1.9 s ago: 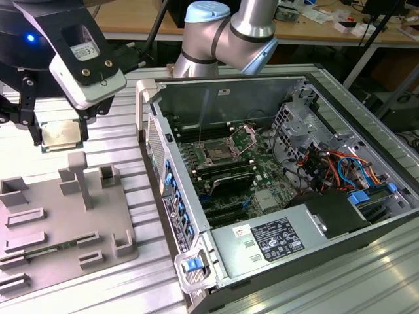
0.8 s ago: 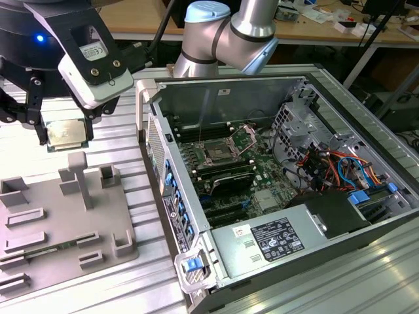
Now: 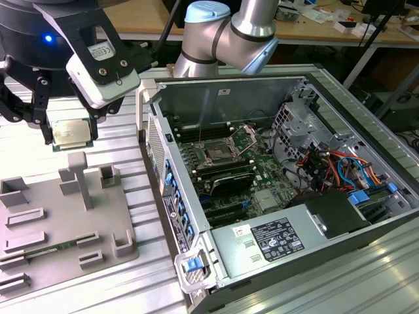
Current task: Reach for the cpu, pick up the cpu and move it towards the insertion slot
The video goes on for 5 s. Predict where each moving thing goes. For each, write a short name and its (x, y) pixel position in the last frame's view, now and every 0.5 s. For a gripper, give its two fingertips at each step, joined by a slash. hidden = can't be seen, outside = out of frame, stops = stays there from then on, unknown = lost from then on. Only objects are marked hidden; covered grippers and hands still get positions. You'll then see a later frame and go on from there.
square silver CPU: (71, 134) (74, 134) (78, 133) (79, 133) (81, 133) (83, 133) (86, 133) (88, 132) (91, 132) (94, 132) (96, 132)
gripper: (92, 136)/(53, 141) (94, 135)/(56, 140) (98, 135)/(60, 140) (99, 135)/(61, 140) (101, 135)/(63, 139) (103, 134)/(66, 139) (106, 134)/(69, 139) (108, 134)/(71, 139) (110, 134)/(73, 139) (113, 134)/(76, 139) (116, 133)/(80, 138)

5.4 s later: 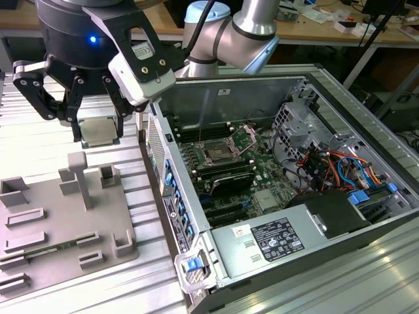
square silver CPU: (99, 132) (99, 132) (101, 132) (104, 131) (108, 131) (112, 130) (115, 130) (118, 130) (122, 130) (127, 130) (131, 129)
gripper: (117, 133)/(81, 138) (118, 133)/(82, 138) (119, 133)/(84, 138) (122, 133)/(86, 137) (125, 132)/(90, 137) (130, 132)/(95, 136) (133, 131)/(99, 136) (136, 131)/(102, 135) (139, 131)/(105, 135) (143, 130)/(110, 134) (146, 130)/(113, 134)

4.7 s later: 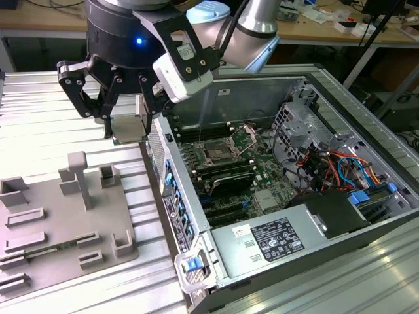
square silver CPU: (128, 130) (133, 129) (140, 128) (147, 128) (152, 127) (157, 127) (161, 127) (165, 126) (170, 126) (178, 125) (192, 124)
gripper: (144, 130)/(111, 134) (148, 130)/(115, 134) (154, 129)/(122, 133) (160, 128)/(129, 132) (165, 128)/(134, 132) (169, 127)/(138, 131) (173, 127)/(143, 131) (175, 127)/(146, 131) (181, 126)/(151, 130) (187, 126)/(159, 130) (203, 124)/(176, 128)

